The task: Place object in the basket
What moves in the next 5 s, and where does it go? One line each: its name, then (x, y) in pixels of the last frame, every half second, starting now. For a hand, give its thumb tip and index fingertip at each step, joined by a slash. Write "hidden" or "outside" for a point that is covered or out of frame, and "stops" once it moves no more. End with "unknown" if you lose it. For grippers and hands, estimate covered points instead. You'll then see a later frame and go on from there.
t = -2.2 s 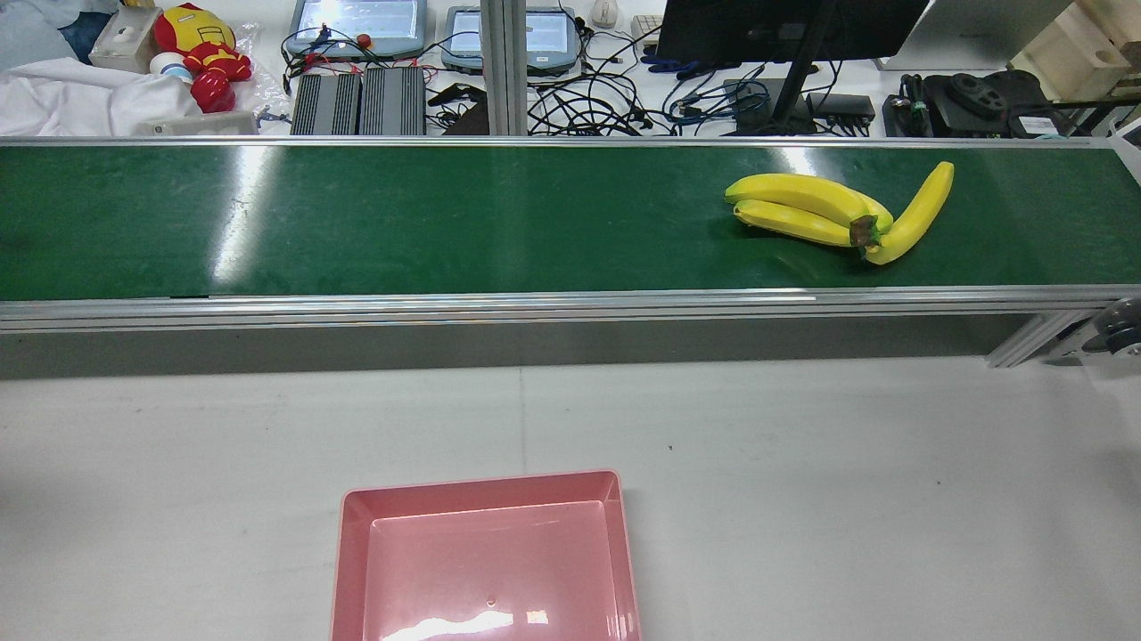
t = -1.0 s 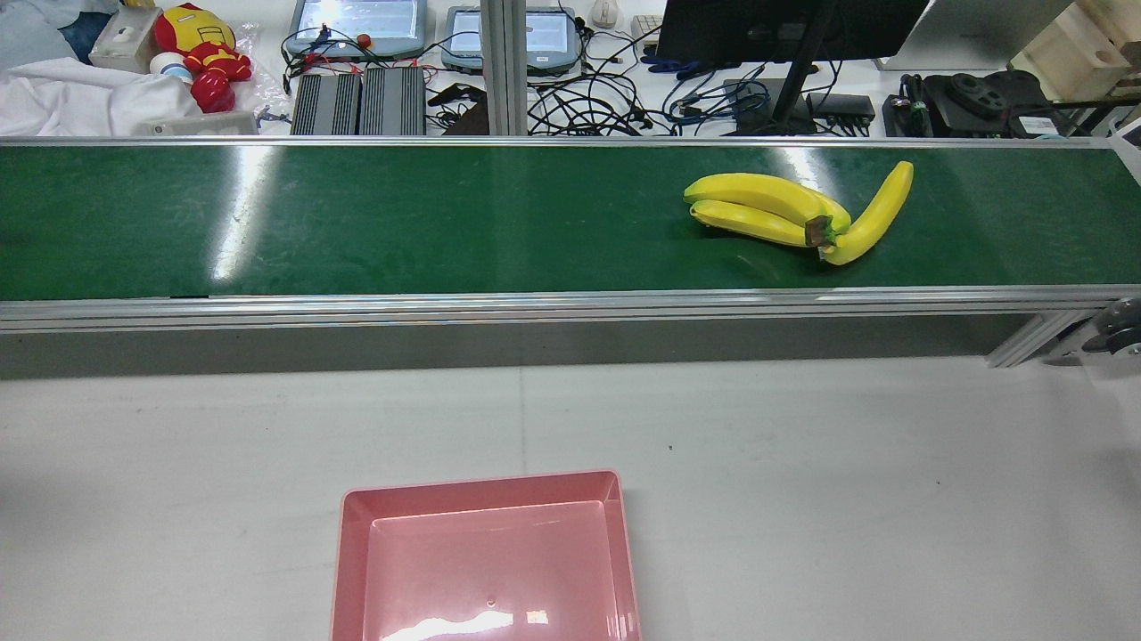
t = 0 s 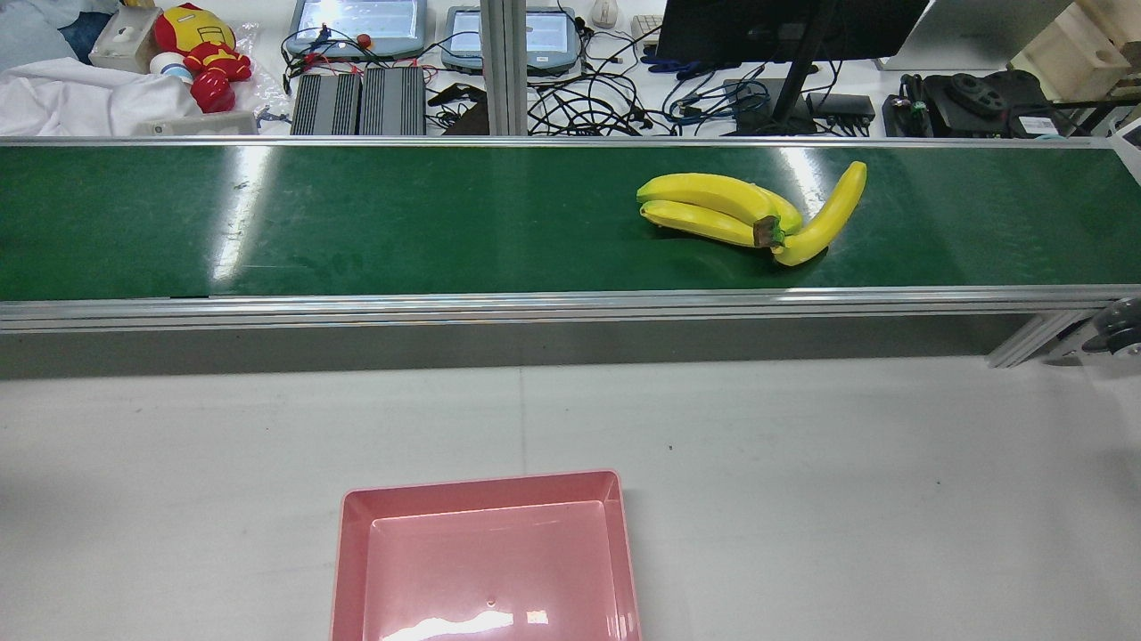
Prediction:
bunch of yellow bananas: (754, 214) (733, 214) (716, 214) (698, 214) (673, 214) (655, 214) (632, 214) (608, 215) (585, 215) (567, 215) (549, 215)

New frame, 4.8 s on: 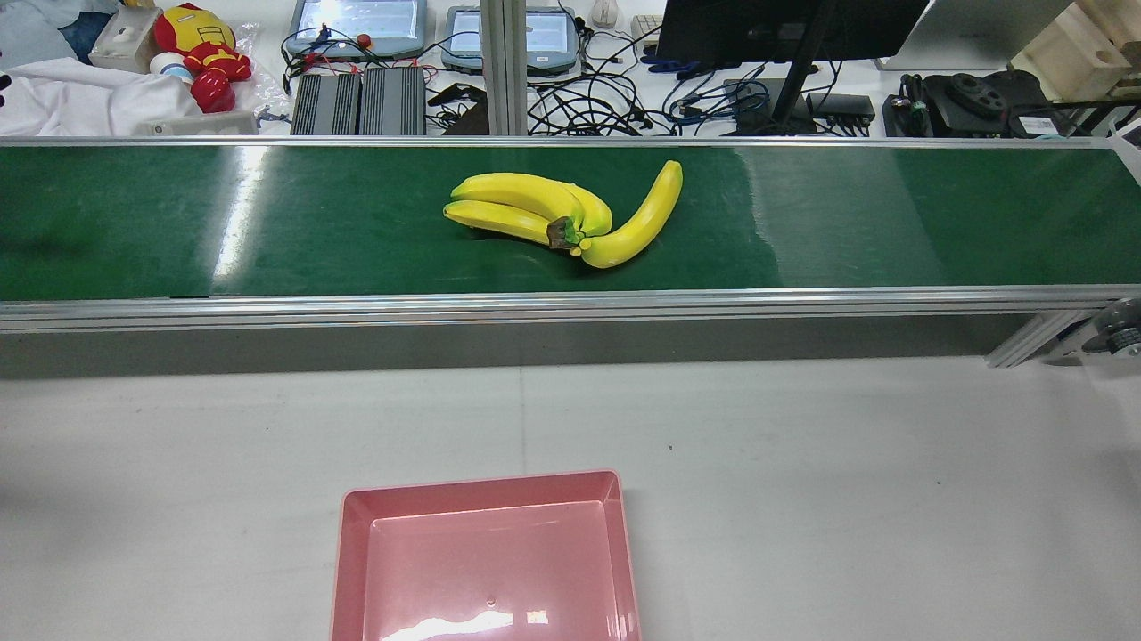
bunch of yellow bananas: (565, 215) (532, 215) (513, 215) (495, 215) (465, 215) (451, 215) (424, 215) (405, 215) (378, 215) (364, 215) (331, 215)
white five-fingered robot hand: outside (0, 171)/(16, 34) (11, 174)/(28, 24) (31, 178)/(49, 19) (94, 176)/(113, 13) (135, 168)/(155, 9) (208, 205)/(230, 56) (241, 227)/(264, 75) (286, 251)/(316, 96) (298, 253)/(333, 101) (301, 258)/(332, 108)

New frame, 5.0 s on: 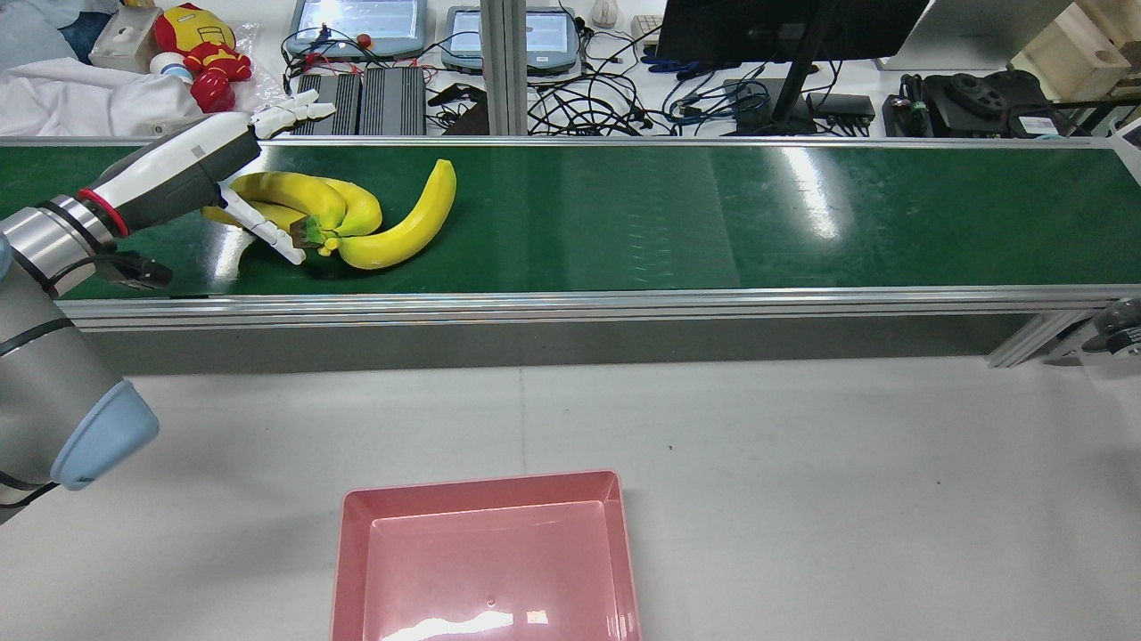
bunch of yellow bananas: (330, 215) (319, 222) (308, 229) (288, 227) (258, 212) (226, 205) (189, 270) (318, 468) (401, 588) (432, 610) (463, 614)
white five-fingered robot hand: (301, 258)/(332, 109) (295, 255)/(335, 143) (289, 251)/(339, 178) (270, 242)/(328, 187) (236, 224)/(299, 164) (200, 215)/(269, 149) (171, 284)/(253, 222) (288, 476)/(376, 423) (371, 599)/(455, 538) (399, 623)/(491, 551) (411, 635)/(549, 524)

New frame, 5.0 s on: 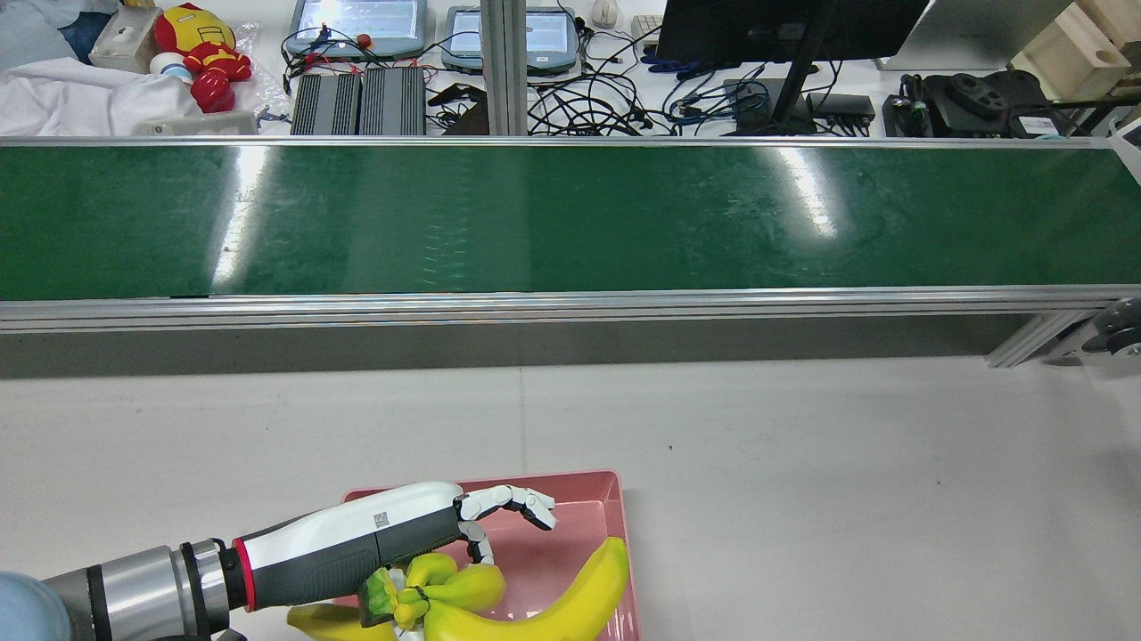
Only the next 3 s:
white five-fingered robot hand: (412, 636)/(551, 524) (466, 618)/(553, 501) (469, 606)/(554, 489) (415, 631)/(549, 497) (359, 610)/(478, 444) (276, 410)/(367, 335) (177, 374)/(291, 292)

